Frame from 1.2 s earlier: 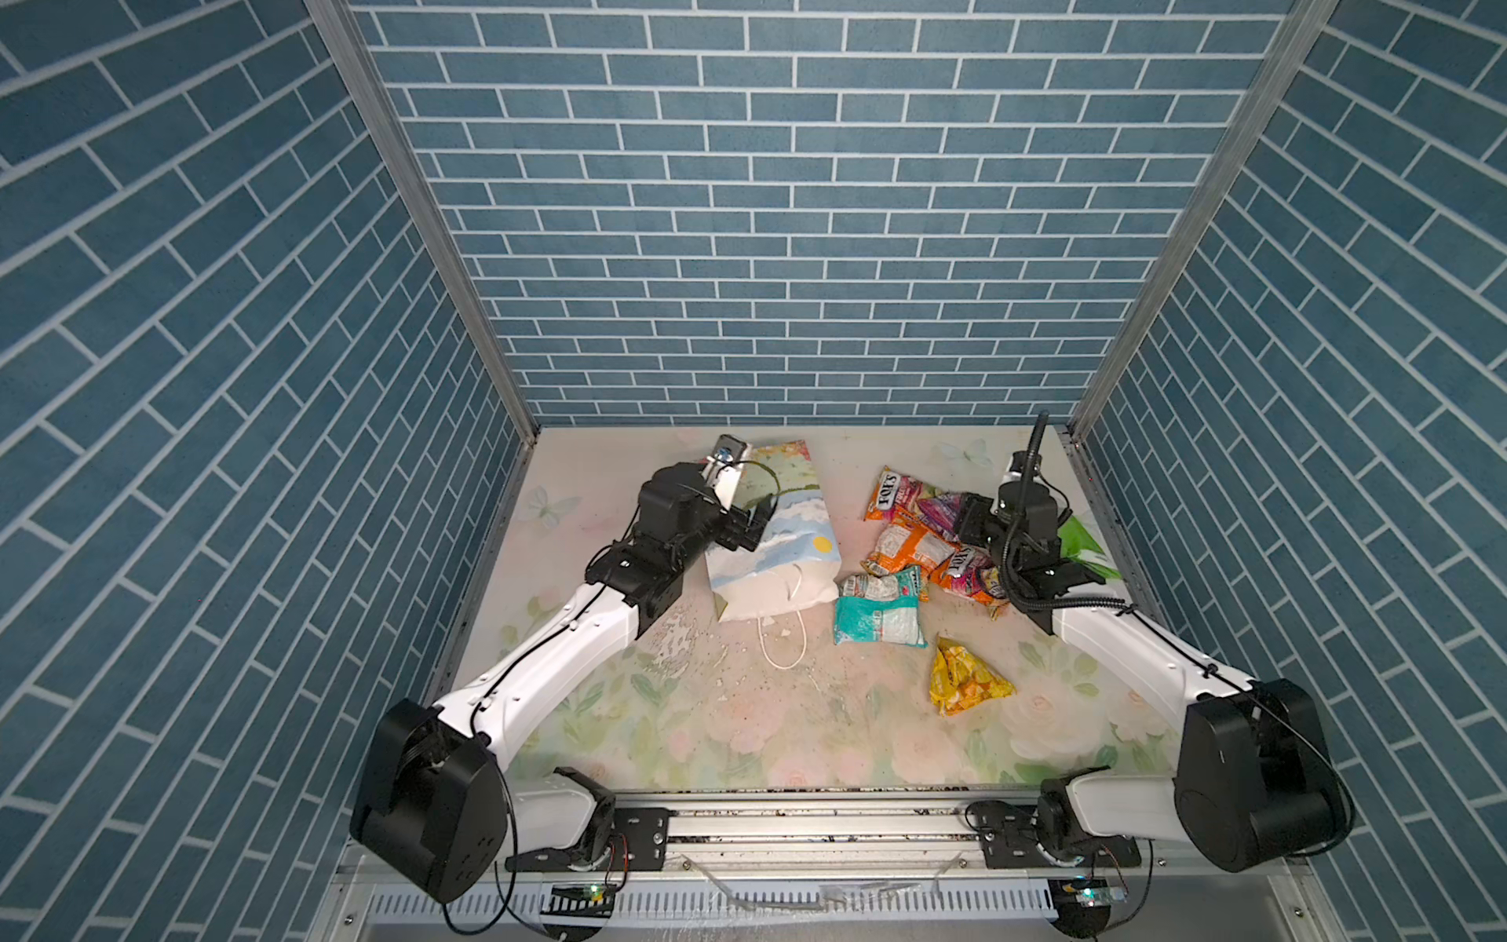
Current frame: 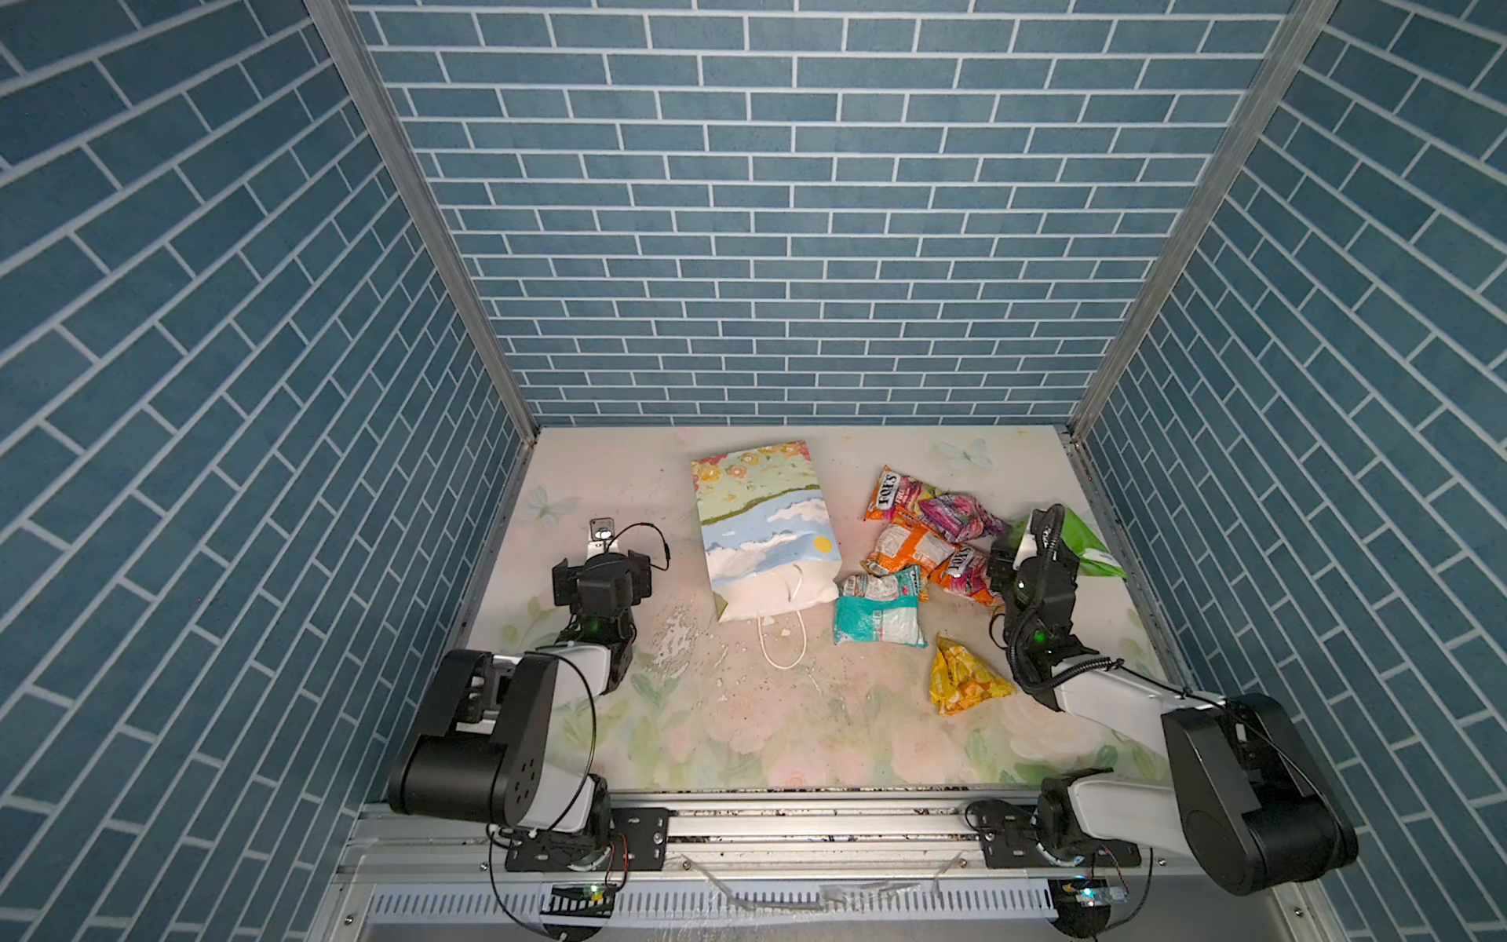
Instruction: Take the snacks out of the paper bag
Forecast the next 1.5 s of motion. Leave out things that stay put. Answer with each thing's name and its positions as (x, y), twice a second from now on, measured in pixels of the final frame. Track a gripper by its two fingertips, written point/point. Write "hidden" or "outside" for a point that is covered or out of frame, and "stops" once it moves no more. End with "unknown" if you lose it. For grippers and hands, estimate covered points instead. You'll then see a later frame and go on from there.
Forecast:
robot's right gripper: (1009, 534)/(1057, 543) (1029, 558)/(1077, 568) (1023, 555)/(1069, 564) (1014, 552)/(1072, 564)

